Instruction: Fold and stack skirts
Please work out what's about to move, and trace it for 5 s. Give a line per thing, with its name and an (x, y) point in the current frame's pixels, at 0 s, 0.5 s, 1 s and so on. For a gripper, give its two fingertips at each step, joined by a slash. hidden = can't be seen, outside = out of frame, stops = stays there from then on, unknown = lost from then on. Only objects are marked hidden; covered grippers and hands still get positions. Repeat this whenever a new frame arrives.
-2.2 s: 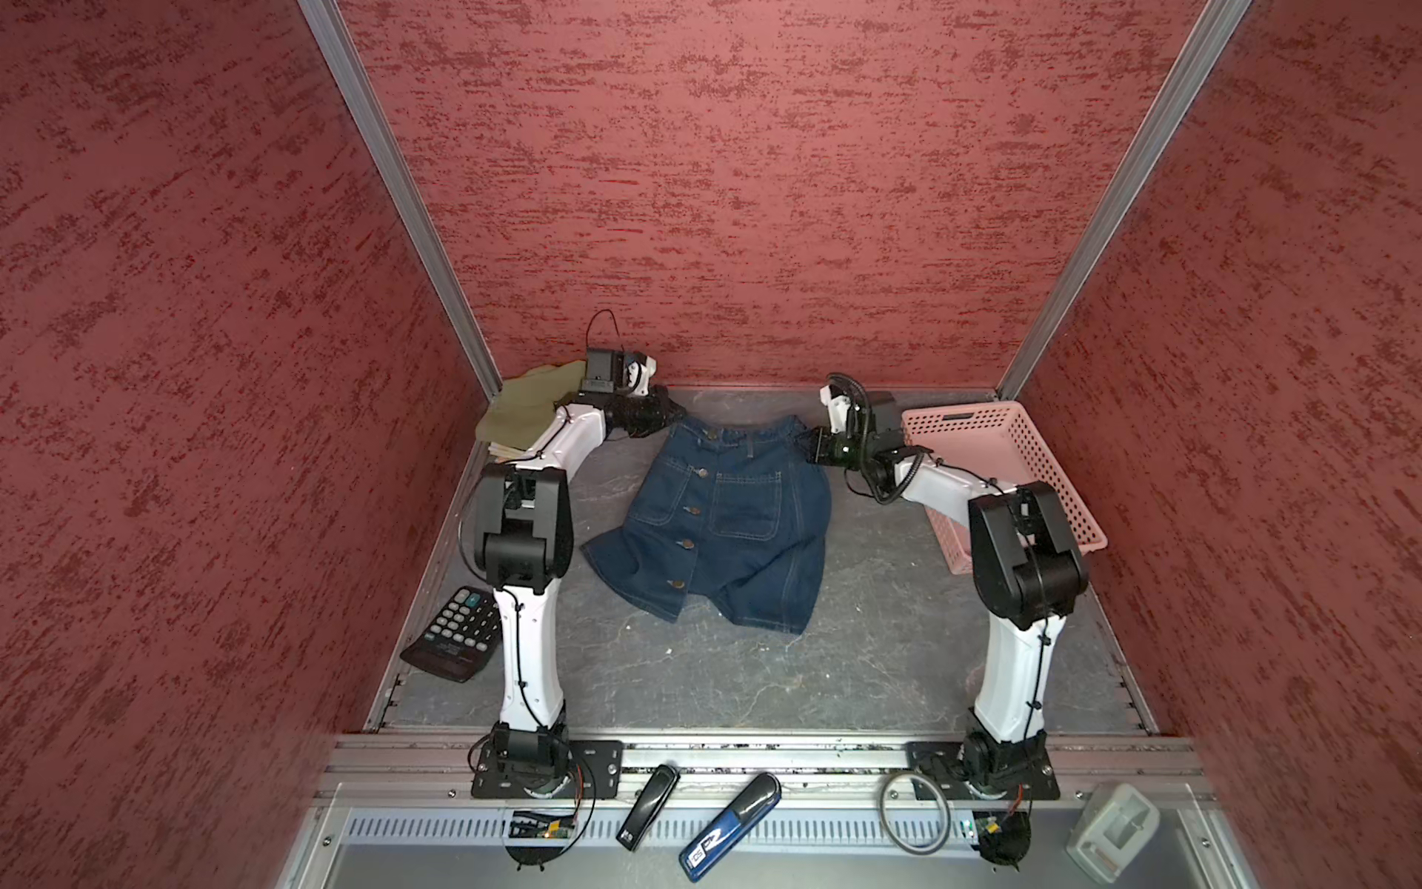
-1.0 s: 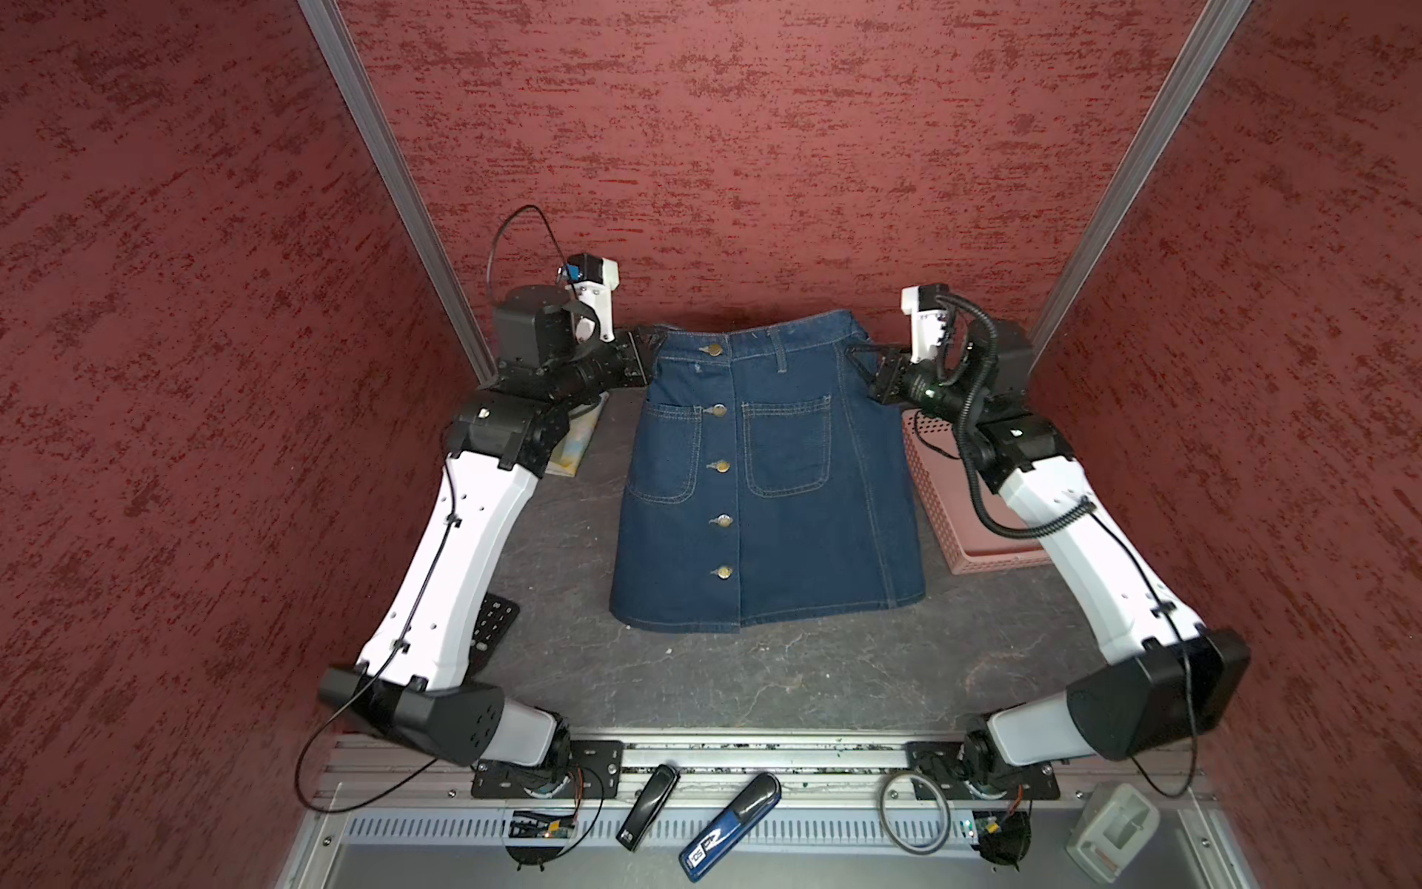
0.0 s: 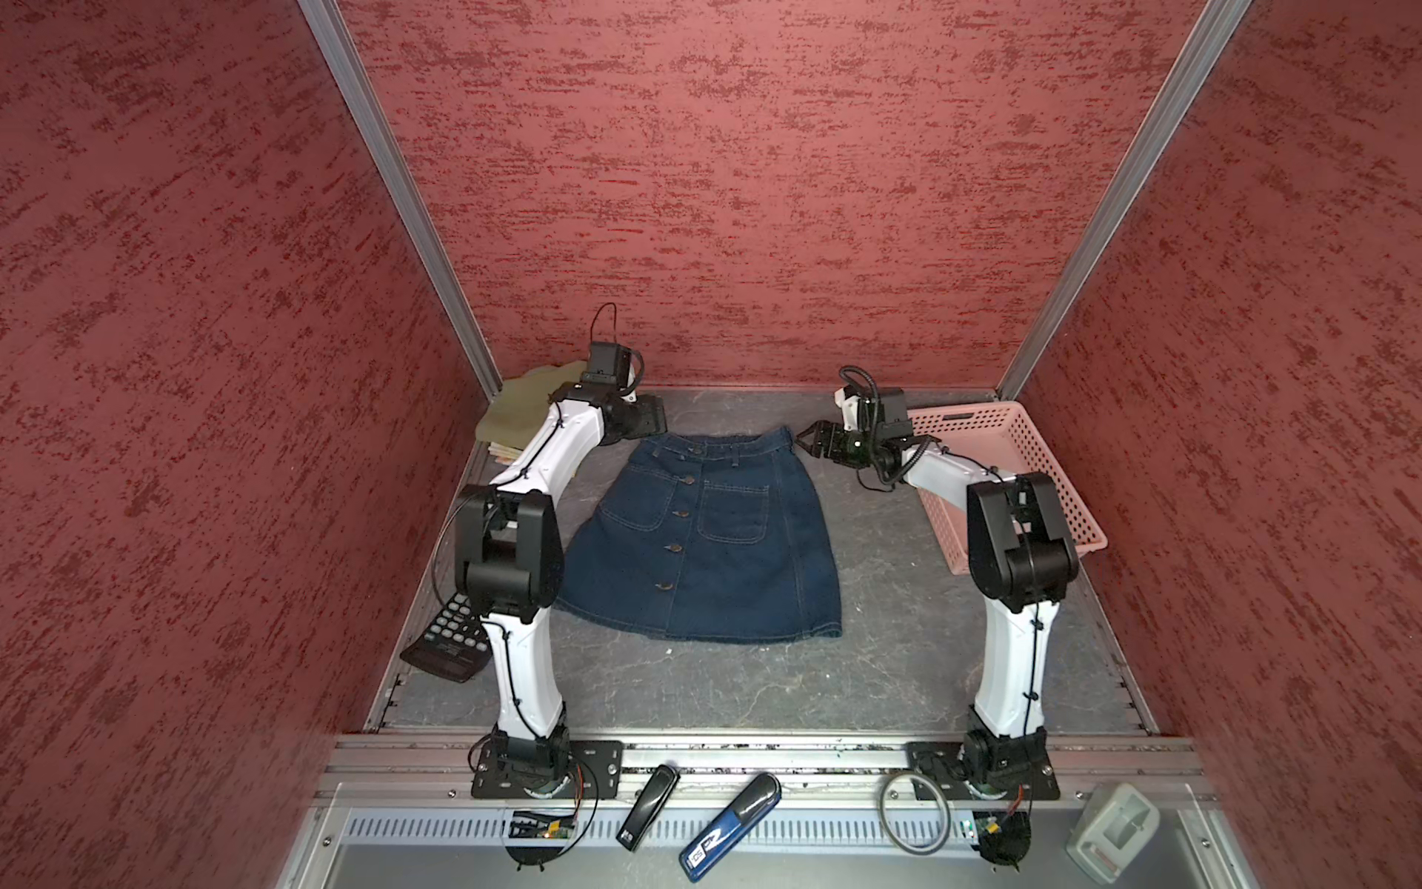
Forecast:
blue denim skirt: (707, 542) (707, 542) (707, 542) (710, 542) (759, 536) (779, 532) (764, 535) (748, 542) stops
robot's left gripper: (625, 427)/(663, 420) (619, 462)/(657, 456) (618, 503)/(656, 499) (626, 505)/(665, 501) (657, 511)/(694, 506) (681, 500)/(716, 487) (666, 551)/(689, 539) stops
robot's right gripper: (800, 437)/(827, 446) (808, 476)/(836, 485) (809, 534)/(839, 544) (814, 559)/(820, 562) (855, 511)/(856, 512) (863, 464)/(863, 464) (794, 479)/(795, 479) (727, 529)/(728, 529) (688, 515)/(721, 521) (756, 508)/(791, 511) (751, 532)/(772, 535)

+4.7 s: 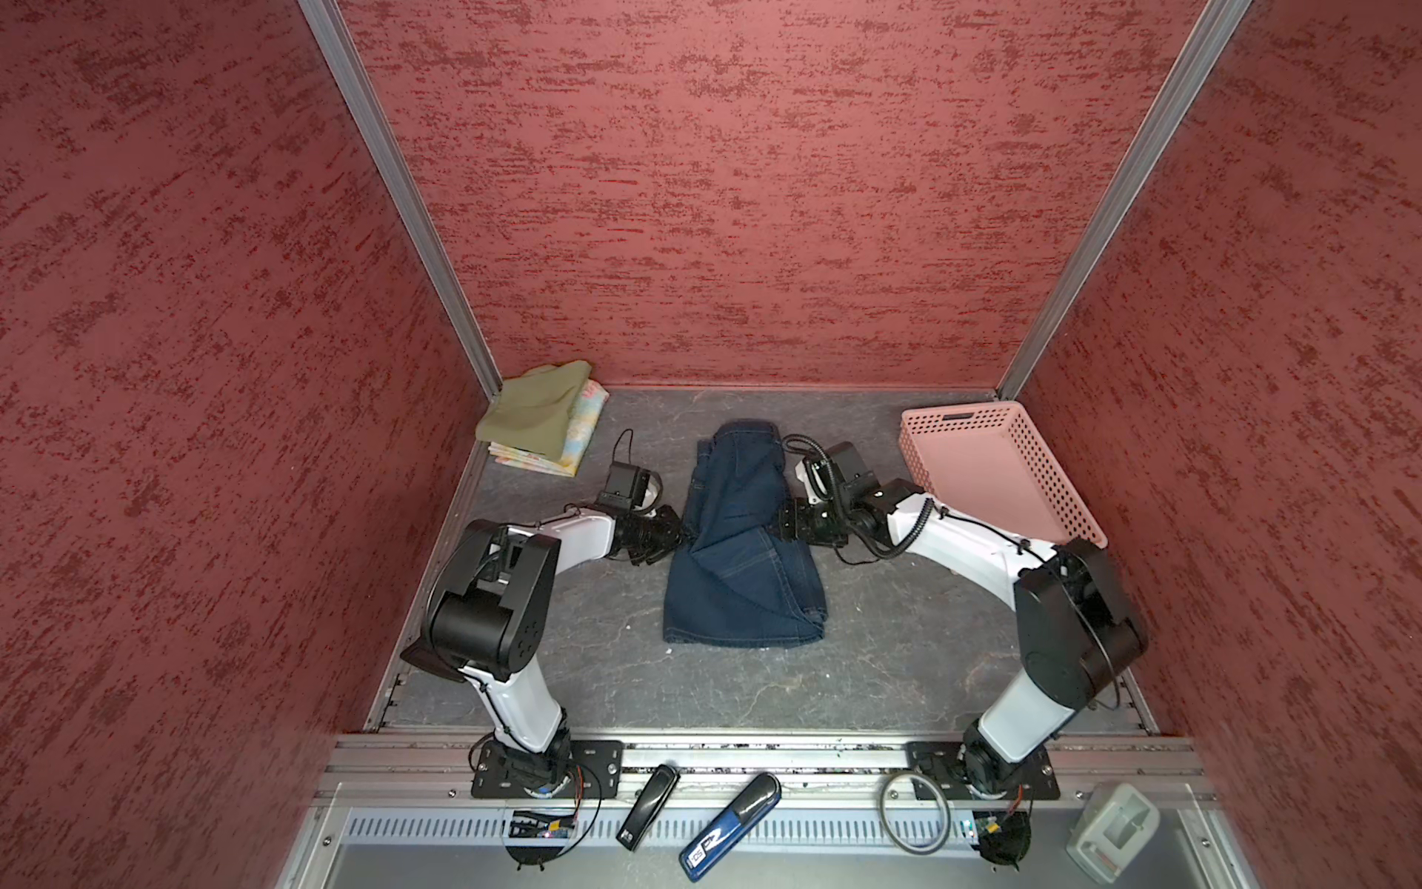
blue denim skirt: (744, 545) (744, 545) (744, 545) (746, 545) (766, 552) (804, 556) (804, 556) (804, 556) (795, 559) (758, 571) (758, 571)
robot's left gripper: (677, 547)/(692, 537) (676, 552)/(693, 541) (680, 548)/(696, 537) (676, 548)/(692, 534) (685, 556)/(698, 546) (757, 592)/(775, 585) (671, 491)/(697, 474) (681, 471)/(702, 457) (634, 486)/(656, 469) stops
robot's right gripper: (766, 530)/(799, 534) (756, 525)/(759, 525) (712, 548)/(712, 548) (669, 590)/(698, 572) (711, 450)/(744, 452) (792, 439)/(829, 446) (829, 506)/(869, 512) (832, 563)/(872, 574) (766, 502)/(801, 501) (757, 523)/(790, 509) (802, 511)/(840, 512)

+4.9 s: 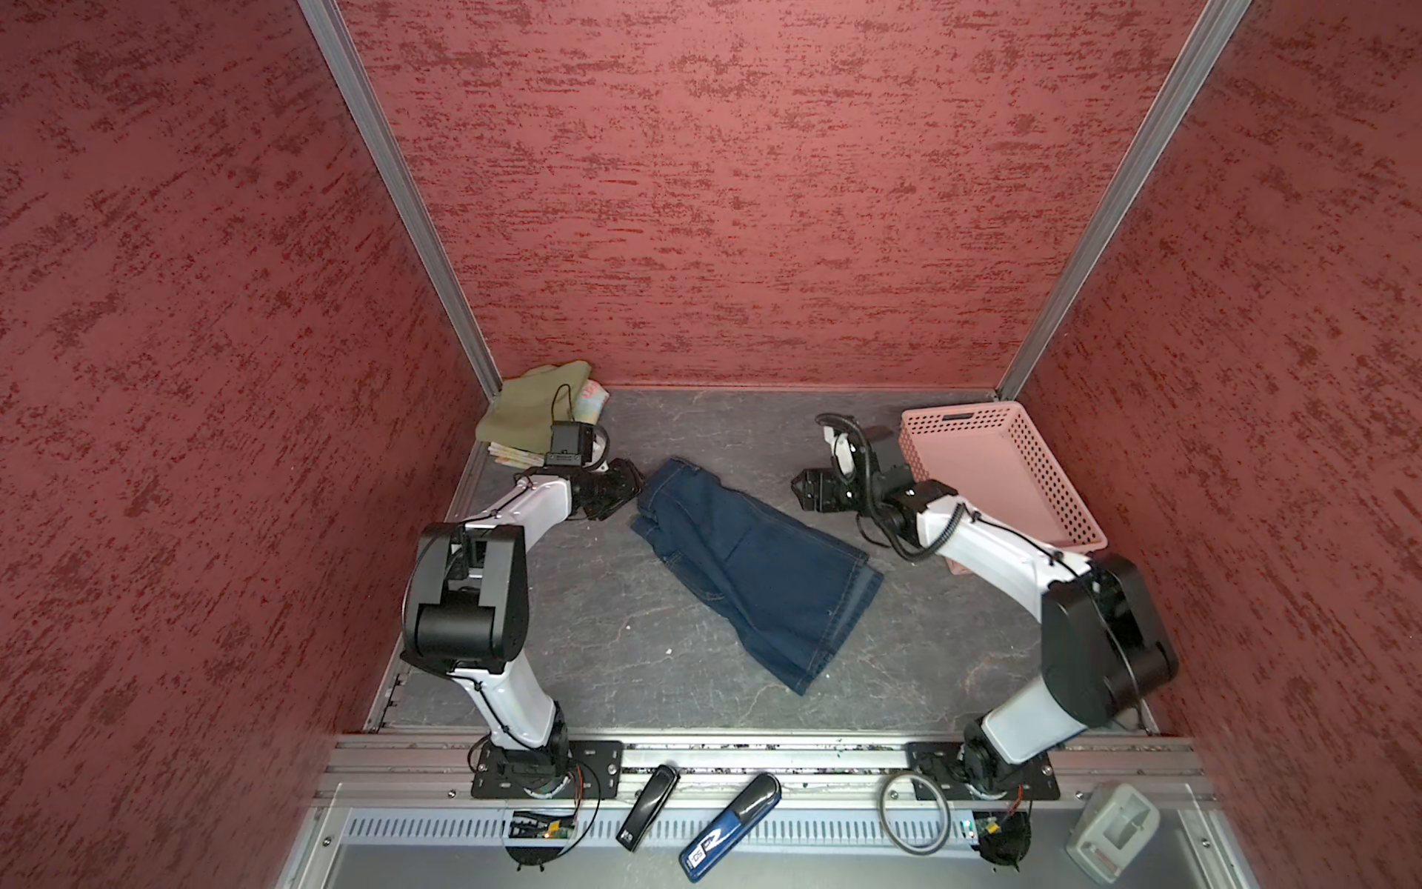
blue denim skirt: (758, 571) (758, 571) (755, 552) (757, 532) (760, 522) (760, 522) (758, 522) (767, 527) stops
robot's left gripper: (626, 499)/(648, 483) (654, 484)/(658, 481) (652, 486)/(653, 485) (641, 517)/(642, 516) (651, 527)/(652, 527) (657, 539)/(658, 538) (654, 502)/(655, 501) (648, 529)/(649, 528) (619, 539)/(661, 516) (671, 534)/(721, 538) (661, 550)/(709, 556)
robot's right gripper: (794, 484)/(831, 483) (828, 570)/(867, 582) (814, 542)/(833, 547) (791, 443)/(820, 448) (841, 518)/(872, 526) (843, 512)/(850, 514) (858, 478)/(859, 478) (880, 510)/(881, 510) (873, 519)/(910, 533) (865, 562)/(890, 597) (859, 551)/(870, 592)

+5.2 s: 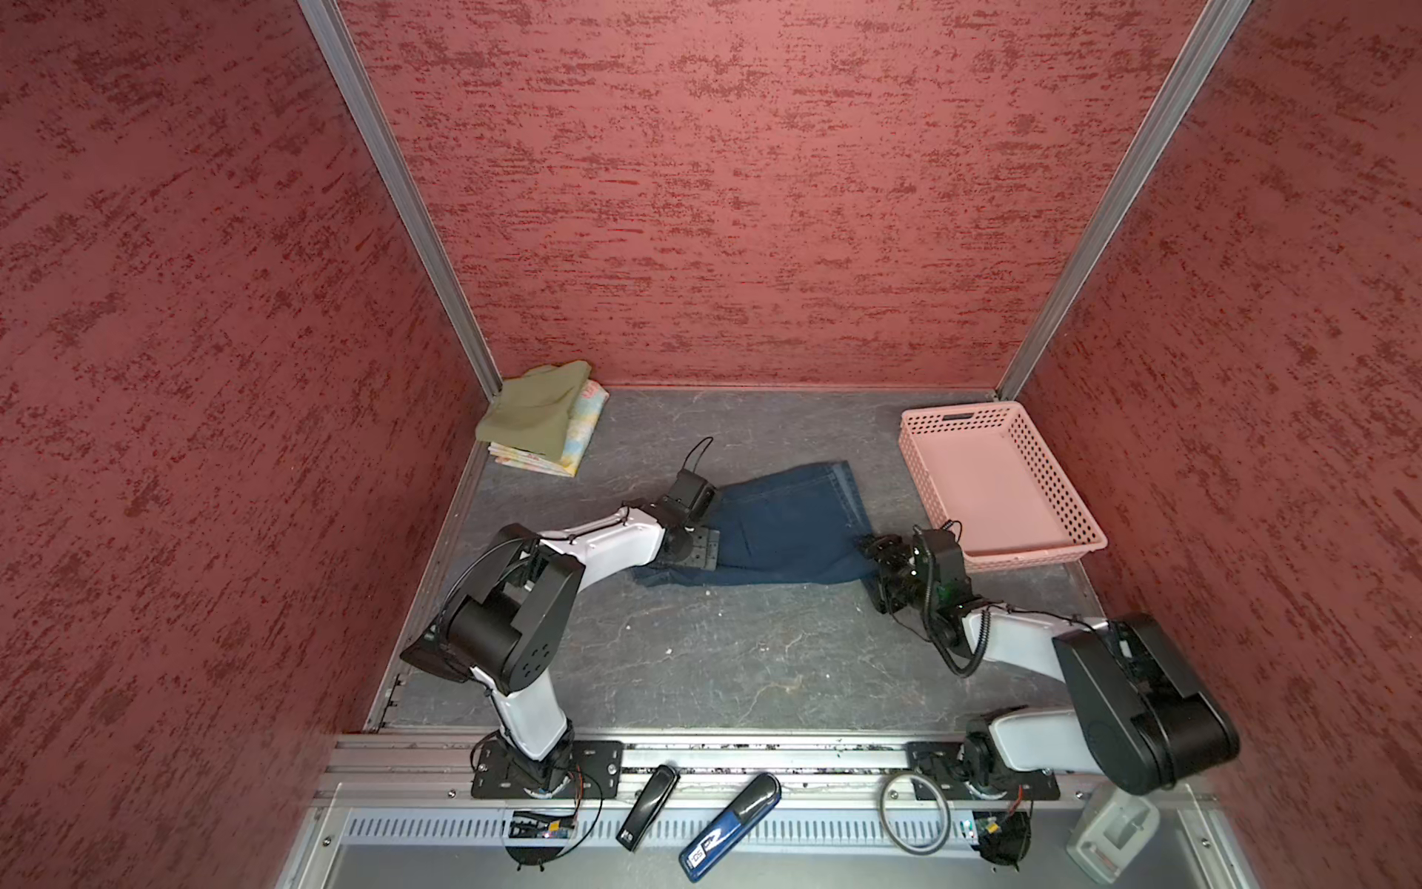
blue denim skirt: (764, 533) (763, 524) (756, 524) (740, 538) (724, 552) (715, 559) (711, 560) (711, 562) (720, 551) stops
robot's left gripper: (661, 549)/(707, 554) (656, 543)/(701, 540) (623, 554)/(655, 528) (658, 553)/(683, 528) (663, 546)/(685, 522) (664, 543)/(686, 520) (665, 542)/(686, 519) (653, 535)/(682, 505) (636, 540)/(656, 520) (671, 548)/(673, 546) (674, 547)/(675, 546)
robot's right gripper: (855, 543)/(862, 577) (863, 537)/(864, 538) (857, 476)/(858, 476) (768, 471)/(769, 471) (707, 552)/(708, 551) (696, 551)/(697, 550) (678, 527)/(680, 526) (695, 529)/(697, 528) (743, 505)/(745, 505) (723, 501)/(724, 500) (669, 556)/(670, 556)

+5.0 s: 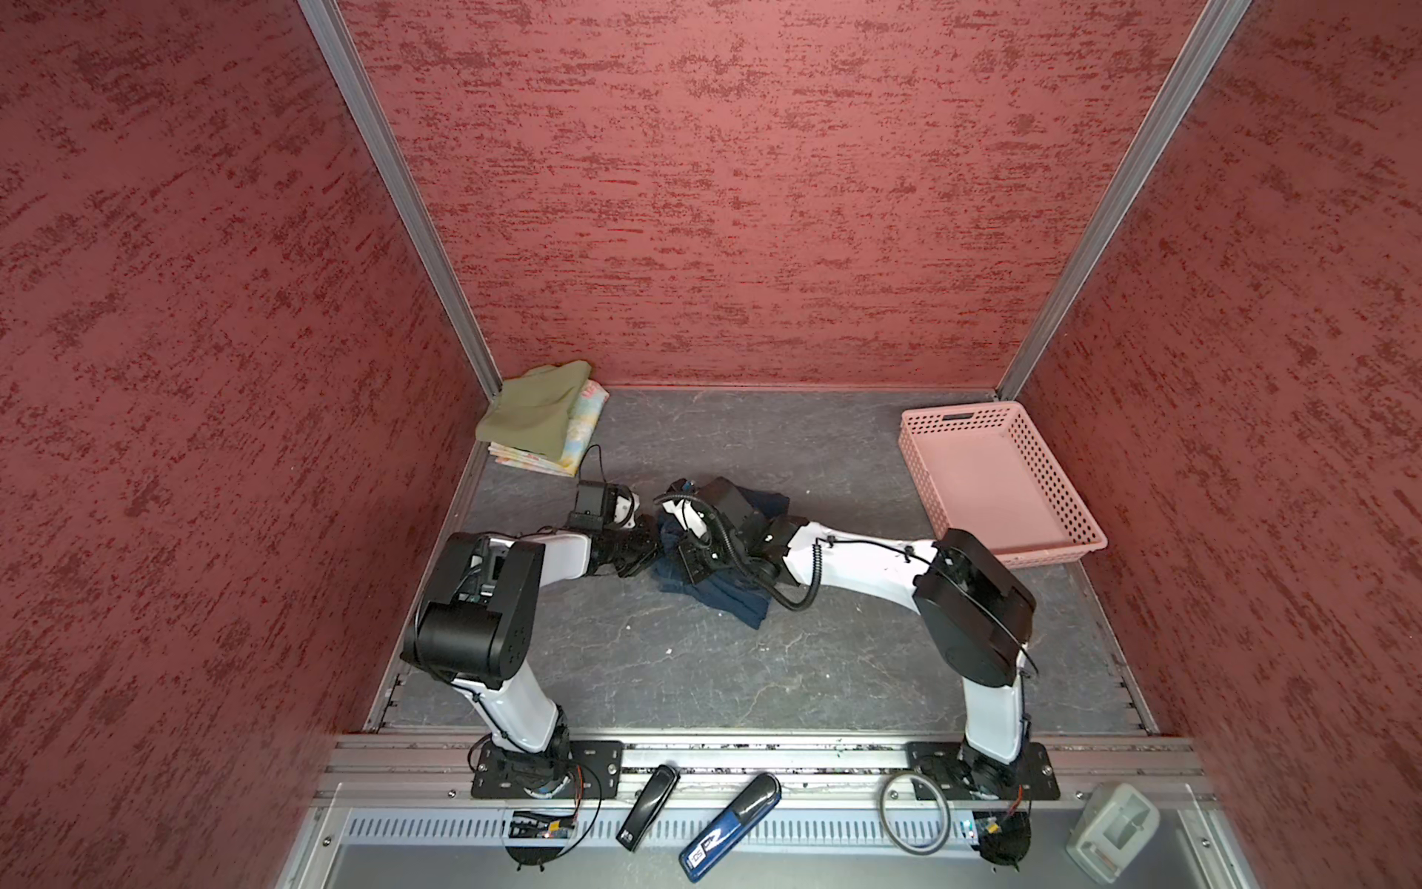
blue denim skirt: (720, 553) (720, 551) (720, 551) (720, 552) (720, 556) (719, 545) (718, 529) stops
robot's left gripper: (674, 547)/(675, 546) (673, 547)/(675, 545) (659, 550)/(671, 539) (659, 549)/(669, 540) (664, 553)/(672, 546) (668, 552)/(674, 547) (670, 554)/(676, 549) (648, 555)/(673, 537) (630, 503)/(672, 484) (712, 496)/(761, 487) (718, 484)/(763, 475)
robot's right gripper: (669, 556)/(670, 556) (662, 553)/(664, 552) (659, 517)/(687, 504) (716, 480)/(750, 484) (723, 488)/(725, 488) (711, 479)/(712, 479) (679, 481)/(680, 481) (656, 471)/(691, 469) (775, 451)/(811, 460) (807, 509)/(839, 521) (803, 530)/(829, 539)

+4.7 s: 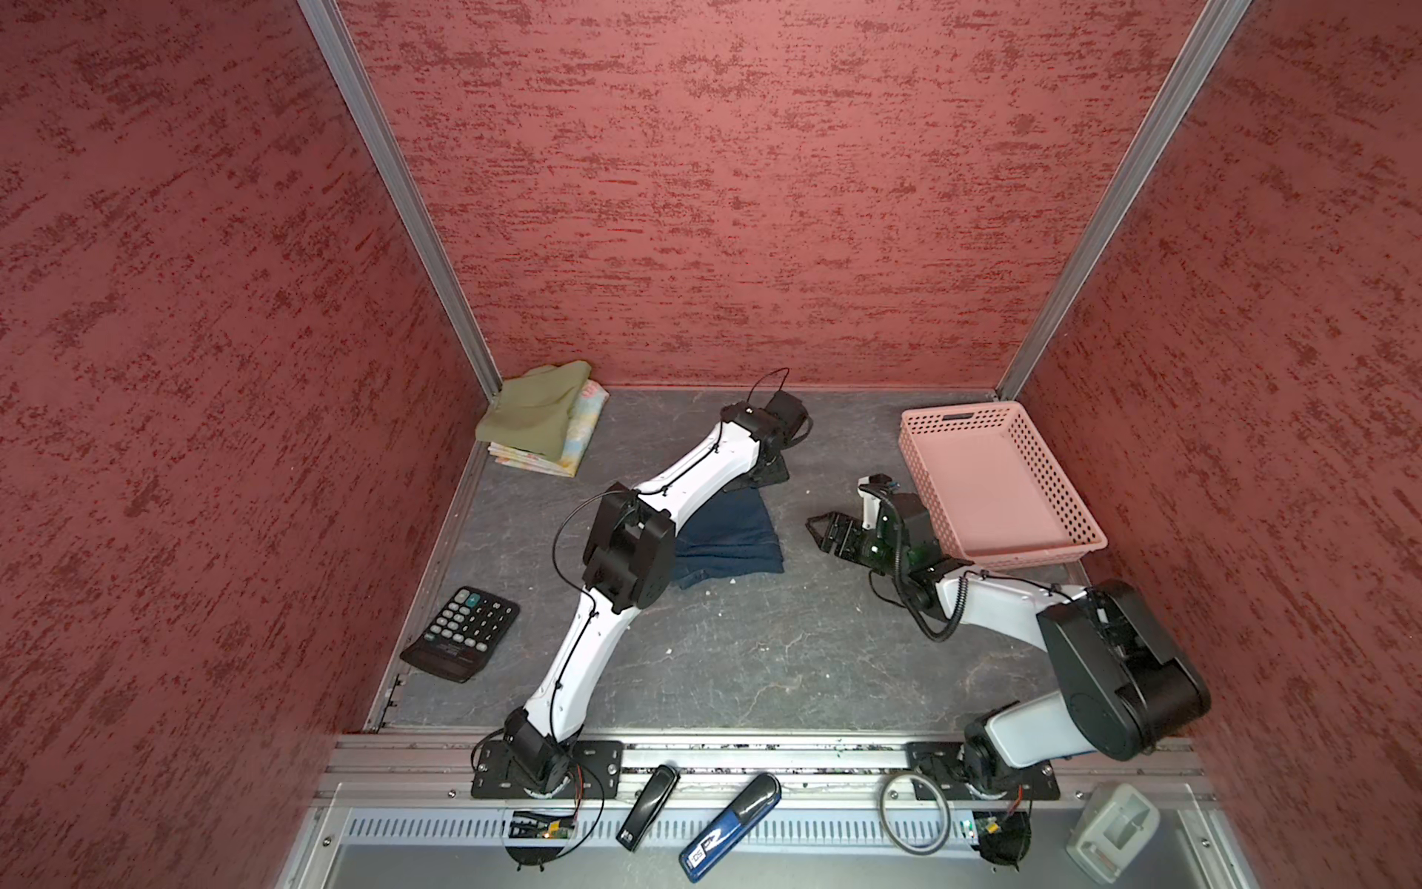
blue denim skirt: (713, 522) (710, 528) (697, 536) (680, 545) (674, 542) (675, 529) (677, 529) (678, 524) (678, 522) (679, 525) (675, 512)
robot's left gripper: (716, 486)/(764, 475) (716, 488)/(760, 480) (671, 510)/(718, 497) (668, 523)/(712, 506) (673, 514)/(716, 492) (682, 456)/(727, 426) (672, 502)/(718, 481) (647, 538)/(676, 492) (720, 599)/(734, 552) (728, 560)/(725, 525) (716, 524)/(716, 520)
robot's right gripper: (808, 522)/(837, 533) (790, 534)/(815, 540) (755, 538)/(778, 541) (714, 547)/(735, 545) (718, 547)/(720, 547) (721, 523)/(724, 523) (726, 527)/(729, 526) (722, 523)/(724, 525) (721, 531)/(723, 534) (722, 534)/(724, 537) (718, 520)/(722, 527)

